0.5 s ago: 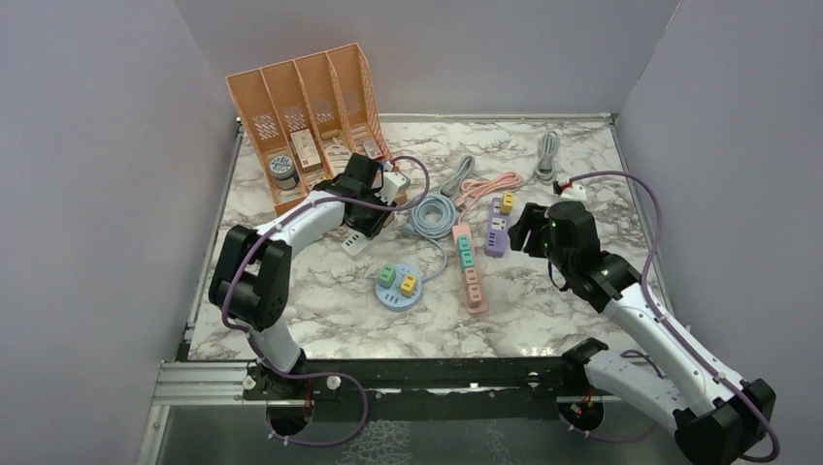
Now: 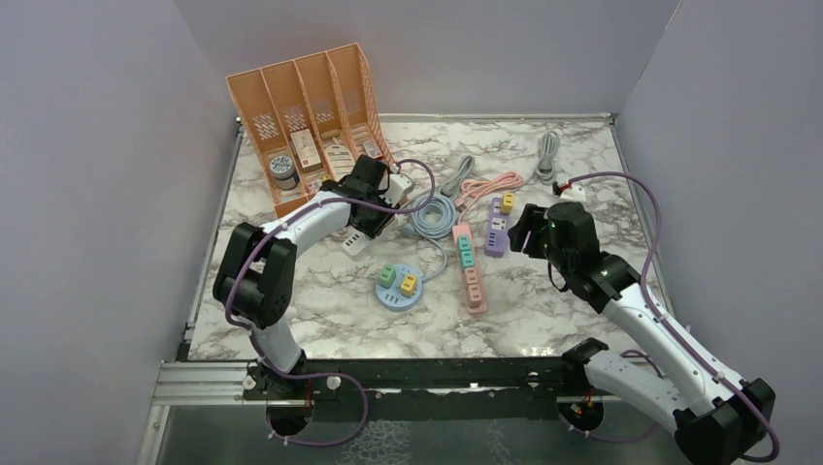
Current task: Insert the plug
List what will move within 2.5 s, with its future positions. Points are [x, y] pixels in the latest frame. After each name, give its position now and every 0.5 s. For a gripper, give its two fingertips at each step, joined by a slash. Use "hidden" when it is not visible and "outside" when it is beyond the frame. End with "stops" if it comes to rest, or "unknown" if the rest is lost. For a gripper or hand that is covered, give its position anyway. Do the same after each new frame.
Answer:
robot's left gripper: [371, 229]/[378, 235] [372, 229]/[379, 234] [358, 222]/[384, 238] [324, 195]/[364, 201] [290, 219]/[332, 219] [251, 232]/[297, 231]
robot's right gripper: [511, 230]/[534, 233] [511, 230]/[534, 233] [512, 229]/[535, 232] [523, 229]/[558, 235] [565, 236]/[603, 249] [593, 250]/[633, 268]

